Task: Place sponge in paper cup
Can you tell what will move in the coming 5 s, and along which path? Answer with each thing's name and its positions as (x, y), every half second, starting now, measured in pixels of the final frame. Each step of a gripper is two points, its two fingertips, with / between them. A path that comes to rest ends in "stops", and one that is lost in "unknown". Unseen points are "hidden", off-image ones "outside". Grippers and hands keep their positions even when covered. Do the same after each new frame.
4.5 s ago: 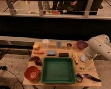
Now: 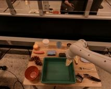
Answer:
robot's right gripper: (66, 64)/(64, 52) (63, 64)/(60, 52) (61, 64)/(59, 52) (58, 62)/(55, 51) (56, 61)/(52, 49) (54, 58)/(50, 48) (53, 58)/(49, 48) (54, 59)/(51, 49) (55, 58)/(51, 48) (51, 54)/(47, 45) (50, 54)/(46, 45)

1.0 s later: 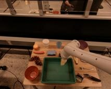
robot's right gripper: (61, 64)/(59, 52) (58, 62)/(55, 51) (56, 61)/(52, 49) (54, 58)/(50, 48) (53, 58)/(49, 48) (54, 59)/(51, 49) (55, 58)/(51, 48) (51, 54)/(47, 45) (50, 54)/(46, 45) (54, 56)/(50, 47) (56, 57)/(52, 48)

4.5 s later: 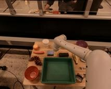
blue sponge: (52, 53) (52, 52) (52, 51) (52, 50) (53, 49) (53, 48) (53, 47) (53, 46) (54, 45) (54, 44) (54, 43)
robot's right gripper: (54, 56)/(50, 47) (56, 57)/(52, 48) (56, 57)/(52, 49) (55, 55)/(54, 52) (55, 53)/(55, 52) (56, 50)/(56, 50) (58, 48)/(58, 47) (58, 46)/(58, 46) (58, 46)/(58, 45) (58, 45)/(58, 44) (58, 44)/(58, 44)

